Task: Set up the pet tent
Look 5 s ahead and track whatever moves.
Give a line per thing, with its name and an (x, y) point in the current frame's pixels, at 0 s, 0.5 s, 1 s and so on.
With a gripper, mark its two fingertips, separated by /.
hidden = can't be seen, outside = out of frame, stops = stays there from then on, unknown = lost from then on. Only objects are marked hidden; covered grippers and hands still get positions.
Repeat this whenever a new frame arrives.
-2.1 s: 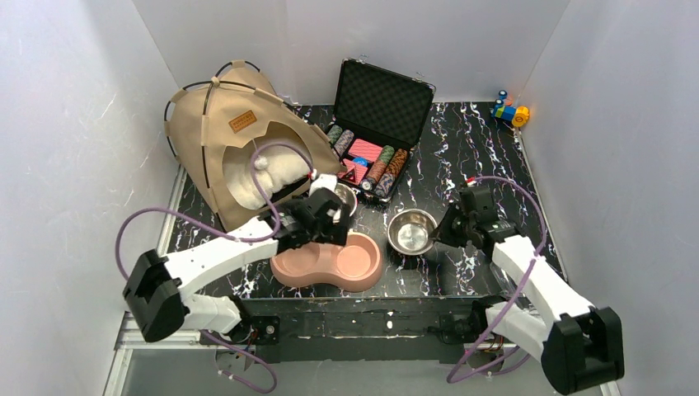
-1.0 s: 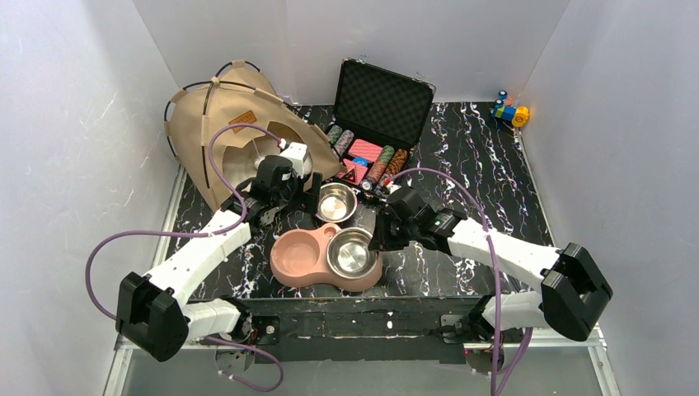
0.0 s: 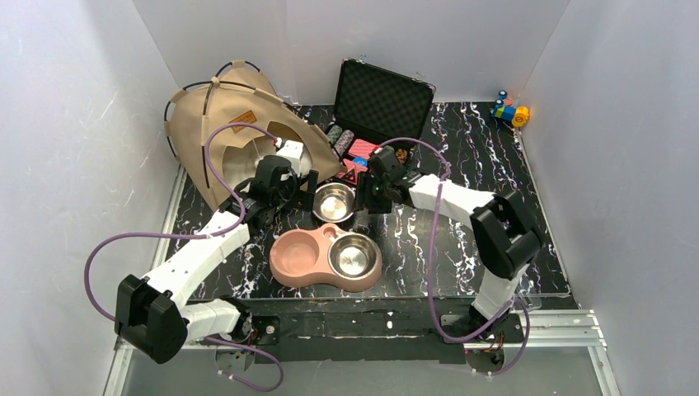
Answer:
steel bowl: (334, 202) (332, 202) (342, 193) (318, 232) (296, 255) (295, 253) (295, 253) (295, 255) stops
clear plastic bottle: hidden (508, 273) (508, 273) hidden (508, 273) (508, 273) (508, 273) (508, 274) (506, 274) (496, 285) (494, 295)
robot's left gripper: (280, 188)/(311, 196) (280, 188)/(310, 195) (271, 183)/(303, 189) (263, 179)/(297, 184) (261, 179)/(295, 184) (262, 180)/(296, 184) (281, 235)/(310, 234) (300, 273)/(325, 269) (303, 246)/(329, 245) (297, 209)/(326, 215) (283, 205)/(313, 212)
robot's right gripper: (352, 208)/(369, 211) (350, 203)/(351, 203) (363, 189)/(363, 189) (338, 240)/(338, 240) (307, 253)/(321, 252) (339, 228)/(364, 228) (437, 217)/(463, 231) (485, 217)/(512, 238) (505, 231)/(529, 258) (482, 243)/(498, 272) (489, 238)/(508, 267)

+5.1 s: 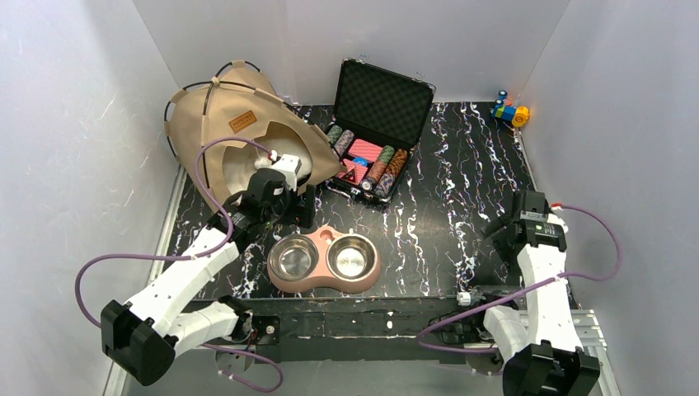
clear plastic bottle: (494, 296) (494, 300) (494, 301) (489, 287) (474, 239) (420, 203) (391, 201) (383, 206) (370, 221) (368, 230) (368, 230)
robot's left gripper: (283, 205)/(314, 212) (279, 202)/(310, 209) (277, 201)/(309, 208) (275, 200)/(307, 207) (274, 200)/(306, 207) (287, 196)/(318, 203) (370, 206)/(386, 221) (387, 204)/(400, 217) (378, 224)/(385, 238) (366, 237)/(371, 255) (364, 241)/(369, 260)
robot's right gripper: (489, 237)/(507, 267) (523, 270)/(523, 304) (518, 274)/(518, 306) (510, 282)/(516, 311) (508, 258)/(514, 286) (468, 190)/(484, 209) (390, 176)/(405, 174) (373, 182)/(385, 178) (382, 204)/(399, 200) (390, 207)/(412, 204) (373, 217)/(393, 215)

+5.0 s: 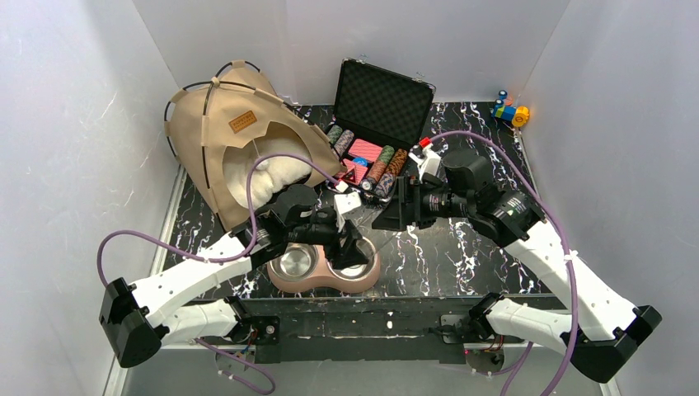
clear plastic bottle: (368, 230) (368, 229) (363, 220) (388, 229) (361, 236) (343, 224) (332, 220) (326, 219) stops
robot's left gripper: (363, 241)/(369, 259) (363, 239)/(369, 258) (351, 225)/(364, 253) (277, 184)/(306, 189) (259, 188)/(290, 188) (256, 186)/(288, 186) stops
robot's right gripper: (372, 223)/(392, 221) (363, 227)/(382, 225) (381, 219)/(402, 217) (374, 232)/(400, 224) (341, 236)/(366, 224) (318, 219)/(344, 207) (315, 223)/(339, 210) (312, 220)/(335, 208) (311, 220)/(335, 208) (313, 220)/(339, 205) (358, 225)/(386, 217)

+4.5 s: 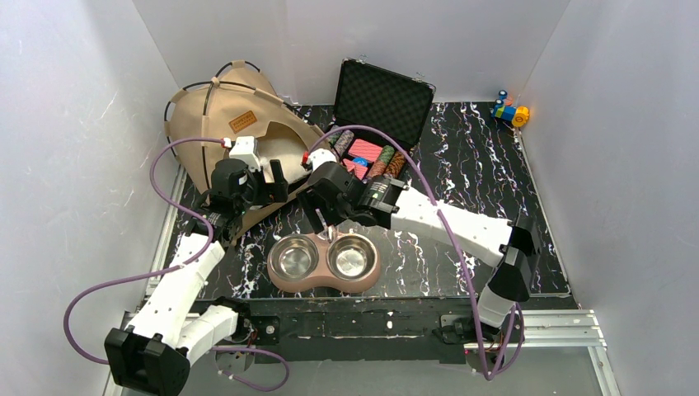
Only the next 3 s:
steel bowl: (351, 257) (351, 257) (352, 255) (358, 252) (383, 241) (396, 235) (396, 235)
steel bowl: (293, 258) (293, 258) (294, 255) (300, 249) (327, 233) (342, 224) (342, 224)
pink double feeder base: (323, 261) (323, 261) (325, 259) (330, 255) (356, 241) (370, 234) (370, 234)
clear plastic bottle: (324, 219) (324, 219) (325, 216) (330, 210) (362, 197) (379, 190) (379, 190)
robot's left gripper: (254, 184)/(285, 183) (254, 184)/(285, 183) (254, 183)/(285, 182) (253, 183)/(285, 182) (251, 182)/(283, 180) (239, 181)/(273, 179) (220, 179)/(255, 174)
robot's right gripper: (312, 220)/(339, 205) (352, 221)/(379, 211) (369, 250)/(394, 246) (380, 244)/(386, 244) (412, 232)/(430, 233) (439, 203)/(467, 209) (477, 190)/(508, 199)

